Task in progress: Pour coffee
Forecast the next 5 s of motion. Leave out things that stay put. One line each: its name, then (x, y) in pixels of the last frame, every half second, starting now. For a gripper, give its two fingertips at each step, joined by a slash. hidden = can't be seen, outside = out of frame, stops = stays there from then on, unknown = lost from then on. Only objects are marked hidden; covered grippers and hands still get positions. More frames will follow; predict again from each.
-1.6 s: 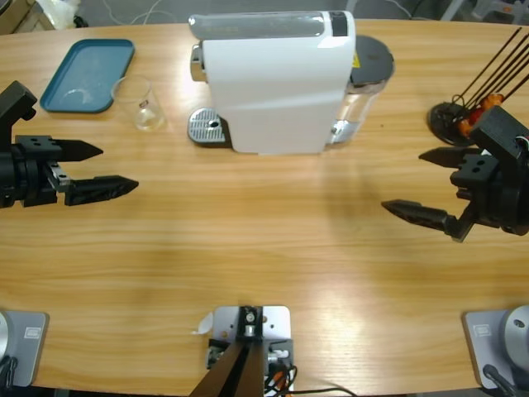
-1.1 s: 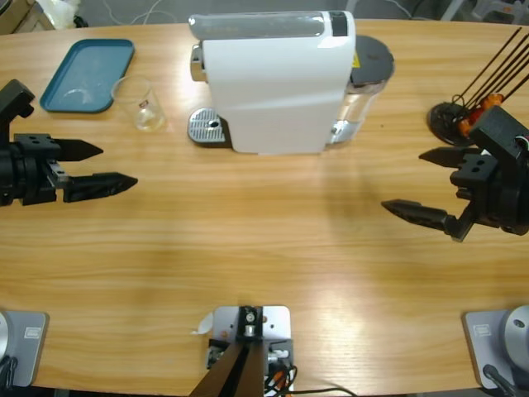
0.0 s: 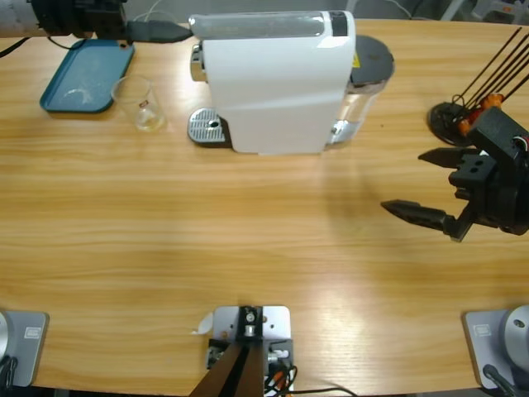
silver coffee machine lever: (256, 26) (256, 26) (256, 26) (256, 26) (256, 25) (257, 25) (257, 25) (257, 25) (268, 21) (314, 8) (314, 8)
left gripper: (193, 33)/(188, 31) (198, 32)/(194, 28) (198, 30)/(195, 25) (193, 28)/(190, 23) (193, 25)/(190, 20) (194, 22)/(191, 17) (195, 20)/(192, 14) (201, 20)/(199, 12) (203, 20)/(200, 9) outside outside
right gripper: (380, 203)/(417, 157) (381, 202)/(417, 158) (382, 202)/(416, 159) (383, 201)/(416, 159) (383, 201)/(416, 159) (383, 201)/(416, 159) (383, 201)/(416, 159) (383, 201)/(416, 159) (383, 201)/(416, 159) (387, 197)/(422, 156) (408, 178)/(454, 141)

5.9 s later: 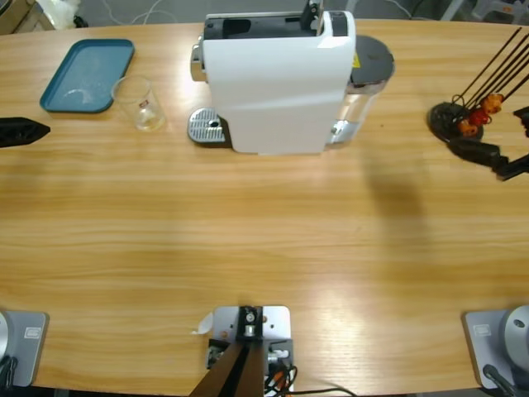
left gripper: (50, 130)/(48, 127) (56, 133)/(53, 131) (61, 136)/(58, 134) stops
right gripper: (447, 145)/(512, 113) (472, 123)/(520, 99) (498, 101)/(527, 85) (485, 105)/(507, 93) (479, 109)/(496, 96) (483, 109)/(496, 95) (491, 108)/(499, 91) (497, 108)/(501, 88) outside (486, 102)/(500, 93) (476, 105)/(493, 93)

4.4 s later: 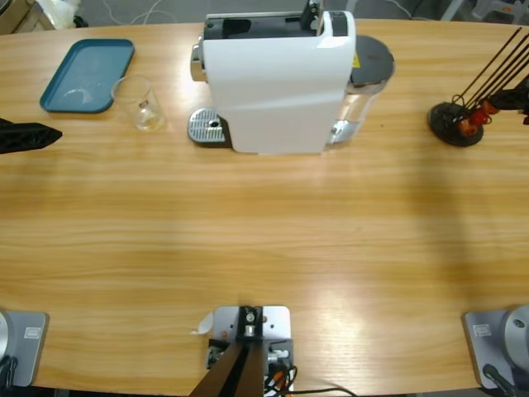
orange coffee capsule: (492, 104) (492, 104) (491, 104) (492, 99) (505, 87) (523, 61) hidden (496, 72) (300, 66) (216, 22) (224, 6)
right gripper: (488, 101)/(502, 93) (477, 104)/(493, 94) (474, 109)/(492, 89) (480, 107)/(490, 87) (494, 98)/(503, 73) (520, 72)/(524, 50) outside (491, 100)/(512, 55) (311, 88)/(310, 45) (233, 42)/(230, 14) (240, 22)/(235, 3)

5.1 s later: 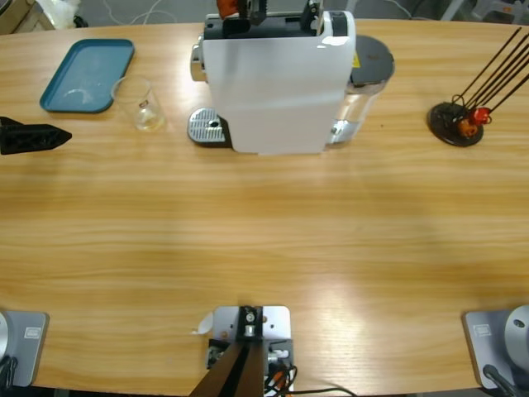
orange coffee capsule: (229, 5) (225, 20) (222, 17) (236, 12) (231, 16) (227, 19) (224, 21) hidden hidden hidden hidden
right gripper: (245, 20)/(239, 2) (246, 40)/(236, 17) (243, 38)/(234, 15) (256, 32)/(247, 10) (254, 33)/(244, 12) (252, 34)/(240, 15) (254, 35)/(244, 15) (266, 35)/(266, 12) outside outside outside

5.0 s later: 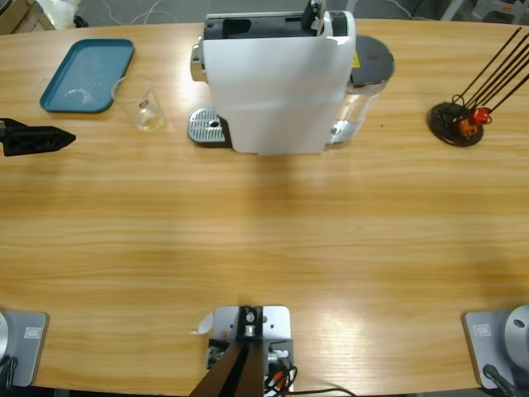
silver coffee machine lever: (317, 8) (317, 8) hidden hidden hidden hidden hidden hidden hidden hidden (256, 26)

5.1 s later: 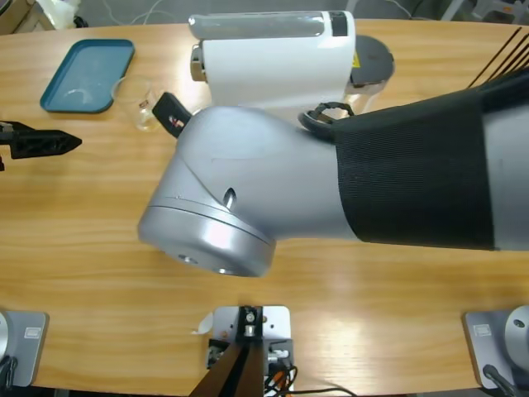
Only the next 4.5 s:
clear plastic cup: (139, 103) (139, 103) (139, 103) (139, 103) (139, 103) (140, 103) (143, 105) (150, 109) (182, 108) (195, 111)
left gripper: (82, 141)/(79, 139) (83, 142)/(80, 140) (107, 128)/(99, 120) (130, 115)/(118, 101) (154, 101)/(137, 82) (166, 107)/(152, 91) (166, 103)/(157, 96) (173, 110)/(165, 101) (203, 112)/(195, 103) (216, 115)/(207, 107)
right gripper: (240, 145)/(227, 120) outside outside outside (427, 174)/(486, 122) (417, 178)/(475, 129) (414, 181)/(471, 131) (414, 181)/(470, 133) (419, 179)/(476, 130) (422, 180)/(479, 130)

